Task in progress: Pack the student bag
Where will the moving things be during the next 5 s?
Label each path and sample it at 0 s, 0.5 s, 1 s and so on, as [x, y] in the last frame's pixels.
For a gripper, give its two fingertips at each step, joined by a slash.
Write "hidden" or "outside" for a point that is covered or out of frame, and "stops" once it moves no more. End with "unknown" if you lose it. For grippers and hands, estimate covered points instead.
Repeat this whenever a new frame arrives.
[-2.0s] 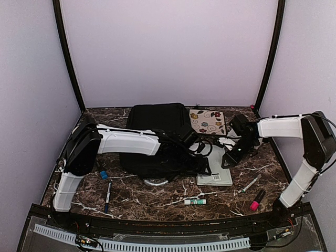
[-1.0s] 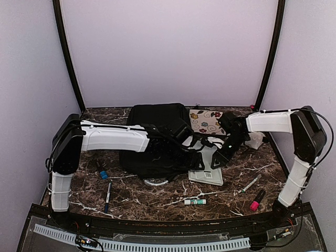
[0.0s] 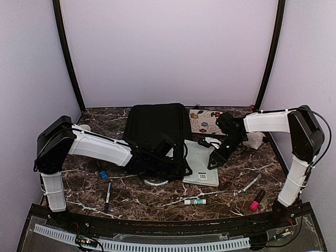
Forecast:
grey shrink-wrapped notebook: [201, 163] [202, 162] [203, 161] [204, 163] [192, 145] [184, 129] [186, 106] [191, 100] [193, 98] [200, 108] [206, 124]
left gripper: [192, 172]/[188, 175] [194, 169]/[191, 172] [195, 166]/[193, 169] [194, 163]/[192, 166] [182, 146]/[180, 149] [173, 133]/[171, 135] [174, 114]/[173, 117] [179, 110]/[177, 112] [180, 108]/[178, 110] [170, 117]/[169, 121] [165, 137]/[163, 141]
right gripper: [207, 167]/[211, 170] [209, 167]/[212, 170] [211, 167]/[214, 169] [226, 148]/[232, 152] [221, 138]/[225, 143] [213, 130]/[216, 135] [206, 119]/[209, 125] [204, 112]/[206, 116] [204, 108]/[206, 111] [209, 116]/[211, 118] [215, 131]/[217, 133]

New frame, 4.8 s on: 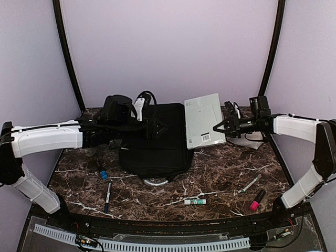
grey shrink-wrapped notebook: [204, 121] [208, 129] [212, 133] [203, 131] [186, 156] [176, 165] [166, 163] [159, 160] [154, 159] [152, 158] [151, 157]
black backpack: [157, 141] [157, 141] [157, 141] [157, 139] [155, 139] [156, 138] [153, 138] [151, 139] stops
left gripper: [167, 126]/[166, 130] [164, 151]/[159, 154] [160, 171]/[152, 174] [155, 151]/[150, 154] [147, 146]/[144, 147] [149, 142]/[145, 144] [147, 143]/[144, 144] [149, 144]/[145, 145] [152, 143]/[149, 145] [153, 142]/[150, 144] [152, 139]/[149, 140]
right gripper: [213, 128]/[215, 130] [218, 136]/[219, 138] [222, 142]/[224, 144] [217, 138]/[219, 140] [204, 161]/[207, 163] [192, 167]/[194, 168] [178, 161]/[180, 163] [169, 159]/[172, 160] [163, 158]/[166, 159] [161, 156]/[164, 158] [161, 155]/[164, 156]

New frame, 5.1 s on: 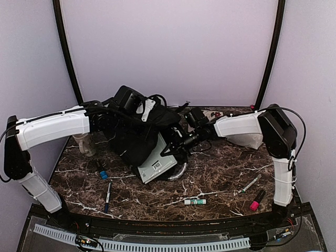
grey shrink-wrapped notebook: [151, 156] [148, 150] [149, 153] [153, 155] [154, 157] [152, 157] [151, 156] [149, 153] [149, 153] [149, 152] [147, 147]
left gripper: [152, 138]/[149, 139] [153, 140]/[150, 142] [154, 141]/[151, 143] [151, 139]/[148, 141] [150, 139]/[147, 140] [147, 139]/[144, 140] [146, 139]/[142, 141] stops
right gripper: [161, 154]/[163, 155] [157, 146]/[160, 148] [160, 150]/[163, 153] [173, 154]/[178, 157] [174, 171]/[181, 175] [172, 174]/[182, 177] [165, 178]/[173, 180] [156, 173]/[164, 176] [153, 172]/[161, 174] [153, 171]/[161, 174] [146, 165]/[154, 169]

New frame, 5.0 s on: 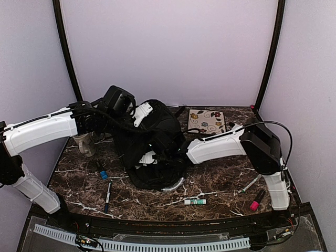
white pouch: [245, 137] [245, 137] hidden [245, 137] [245, 137] [244, 139] [235, 149] [234, 150] [234, 150] [234, 151] [230, 152]
left gripper: [143, 139]/[140, 140] [143, 138]/[140, 139] [144, 139]/[141, 141] [144, 141]/[141, 142] [144, 143]/[141, 145] [144, 145]/[141, 147] stops
right gripper: [145, 165]/[153, 168] [145, 162]/[153, 165] [165, 174]/[175, 176] [210, 155]/[220, 158] [245, 132]/[252, 135] [249, 132]/[256, 134] [239, 142]/[245, 145] [242, 137]/[249, 139] [235, 141]/[244, 144] [229, 148]/[240, 146] [227, 154]/[232, 155]

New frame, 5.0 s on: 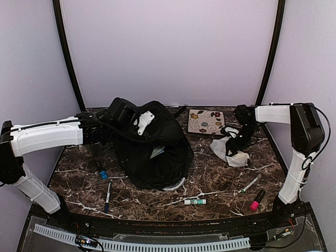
white pouch: [229, 152] [227, 154] [216, 160] [188, 166] [163, 164] [151, 157] [147, 153] [152, 161] [151, 163] [152, 163] [150, 159]
left gripper: [145, 146]/[142, 148] [145, 146]/[142, 148] [147, 145]/[144, 146] [148, 142]/[145, 144] [146, 138]/[143, 140] [142, 133]/[139, 135] [140, 129]/[137, 131] [142, 133]/[139, 135] [142, 135]/[139, 137] stops
right gripper: [226, 155]/[232, 156] [228, 155]/[232, 156] [220, 160]/[224, 161] [195, 165]/[200, 167] [167, 164]/[173, 166] [151, 158]/[156, 161] [145, 155]/[150, 158] [157, 163]/[164, 167] [162, 169]/[172, 172] [163, 175]/[172, 178] [157, 168]/[165, 171]

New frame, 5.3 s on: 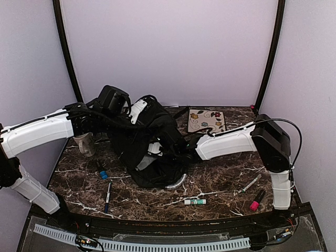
left gripper: [140, 136]/[137, 138] [141, 139]/[138, 141] [147, 145]/[143, 147] [157, 160]/[153, 162] [141, 159]/[136, 163] [122, 159]/[116, 165] [118, 169]/[114, 175] [124, 176]/[121, 181] [127, 177]/[124, 182] [130, 173]/[127, 178] [131, 171]/[128, 176]
right gripper: [153, 162]/[160, 165] [160, 167]/[167, 169] [179, 181]/[189, 182] [197, 191]/[208, 191] [188, 171]/[197, 173] [177, 153]/[184, 155] [181, 152]/[187, 154] [177, 140]/[182, 142] [160, 134]/[164, 136] [151, 137]/[155, 139] [151, 137]/[154, 139]

